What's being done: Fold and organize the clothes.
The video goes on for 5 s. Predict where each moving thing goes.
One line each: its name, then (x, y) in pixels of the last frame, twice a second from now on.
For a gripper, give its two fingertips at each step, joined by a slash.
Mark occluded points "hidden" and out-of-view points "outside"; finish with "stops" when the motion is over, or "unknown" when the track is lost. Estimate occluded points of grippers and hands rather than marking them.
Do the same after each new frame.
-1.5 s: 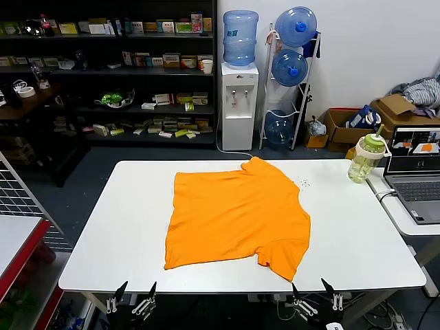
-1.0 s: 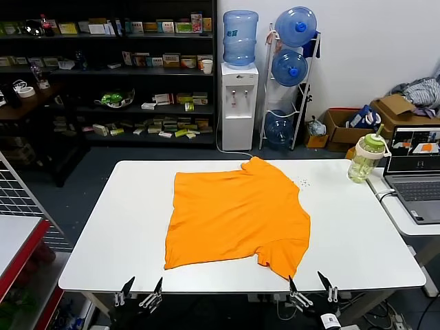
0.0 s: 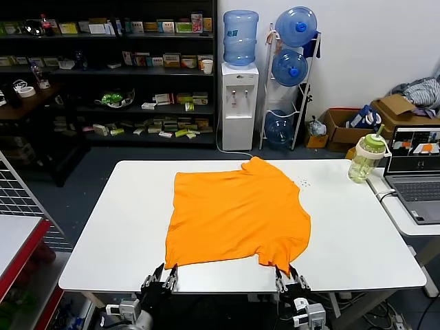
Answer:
orange T-shirt: (238, 217) (238, 222) (237, 228) (237, 230) (235, 217) (236, 215) (236, 216) (236, 216) (236, 216) (236, 216) (235, 221)
robot's left gripper: (162, 263)/(176, 263) (166, 263)/(168, 263) (155, 272)/(156, 272) (158, 264)/(160, 264) (162, 234)/(163, 234) (164, 223)/(169, 223) (150, 229)/(170, 230) (148, 242)/(172, 242) (153, 245)/(172, 245) (161, 244)/(167, 245) (155, 242)/(156, 242)
robot's right gripper: (288, 268)/(278, 269) (293, 271)/(291, 271) (304, 284)/(301, 284) (303, 262)/(301, 263) (298, 220)/(296, 221) (290, 206)/(283, 208) (307, 217)/(287, 222) (315, 238)/(291, 242) (311, 246)/(293, 249) (304, 247)/(300, 247) (310, 249)/(308, 249)

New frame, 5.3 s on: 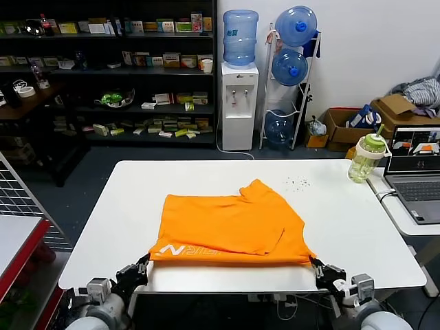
orange T-shirt: (233, 229) (232, 239) (232, 239) (232, 239) (232, 239) (232, 239) (233, 239) (233, 238) (233, 243) (233, 248) (234, 251)
robot's left gripper: (148, 252)/(150, 252) (139, 266)/(150, 265) (135, 226)/(158, 224) (146, 204)/(168, 203) (154, 201)/(174, 200) (157, 202)/(175, 202) (165, 202)/(171, 202) (167, 198)/(168, 198) (168, 205)/(170, 205) (172, 223)/(173, 223) (163, 230)/(175, 232)
robot's right gripper: (312, 261)/(310, 262) (322, 263)/(307, 266) (310, 210)/(286, 213) (282, 181)/(261, 183) (271, 185)/(251, 188) (266, 191)/(252, 193) (259, 194)/(257, 194) (263, 187)/(261, 187) (279, 199)/(277, 199) (286, 222)/(284, 222) (298, 232)/(283, 235)

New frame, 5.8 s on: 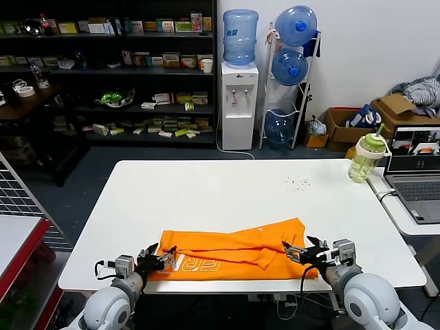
orange T-shirt: (234, 254) (234, 254) (222, 252) (173, 246) (156, 244) (171, 244) (179, 244) stops
robot's left gripper: (157, 243)/(177, 245) (165, 248)/(170, 249) (162, 241)/(163, 241) (110, 226)/(112, 227) (90, 219)/(93, 219) (150, 221)/(152, 221) (189, 223)/(191, 223) (193, 225)/(202, 226) (156, 226)/(178, 226) (131, 238)/(155, 238) (133, 239)/(153, 239)
robot's right gripper: (309, 239)/(283, 243) (308, 239)/(283, 243) (304, 236)/(279, 241) (302, 233)/(276, 237) (303, 236)/(278, 240) (305, 243)/(279, 246) (304, 244)/(278, 247) stops

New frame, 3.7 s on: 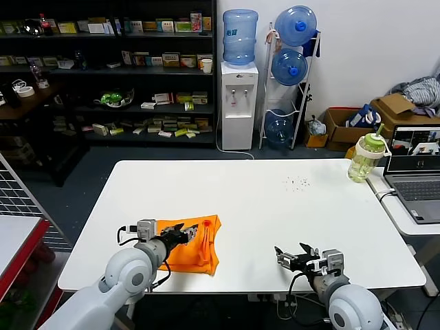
orange T-shirt: (180, 245) (180, 245) (180, 245) (180, 245) (177, 244) (175, 243) (139, 241) (120, 240) (168, 237) (200, 237) (223, 237)
robot's left gripper: (185, 224)/(200, 225) (139, 233)/(162, 232) (130, 239)/(153, 238) (138, 238)/(153, 238) (147, 238)/(149, 238) (143, 230)/(145, 230) (102, 222)/(104, 222) (83, 218)/(84, 218) (175, 223)/(176, 223) (244, 219)/(245, 219) (268, 222)/(270, 222)
robot's right gripper: (301, 245)/(276, 249) (302, 246)/(276, 249) (305, 247)/(279, 250) (304, 249)/(279, 252) (304, 249)/(278, 252) (304, 247)/(278, 250) (309, 241)/(283, 244) (322, 240)/(295, 243) (335, 250)/(307, 251) (348, 258)/(319, 257) (350, 257)/(321, 256)

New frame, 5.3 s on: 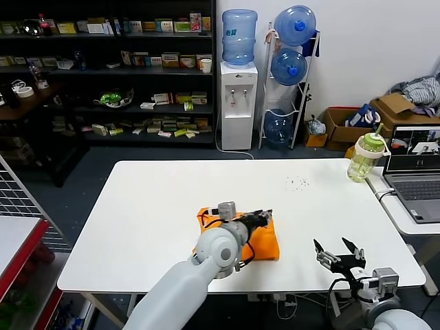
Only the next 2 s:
robot's left gripper: (265, 213)/(275, 213) (184, 199)/(205, 198) (138, 215)/(165, 218) (129, 224)/(159, 228) (128, 227)/(158, 231)
robot's right gripper: (345, 242)/(316, 243) (345, 218)/(316, 222) (346, 223)/(317, 228) (343, 224)/(314, 230) (337, 224)/(308, 230)

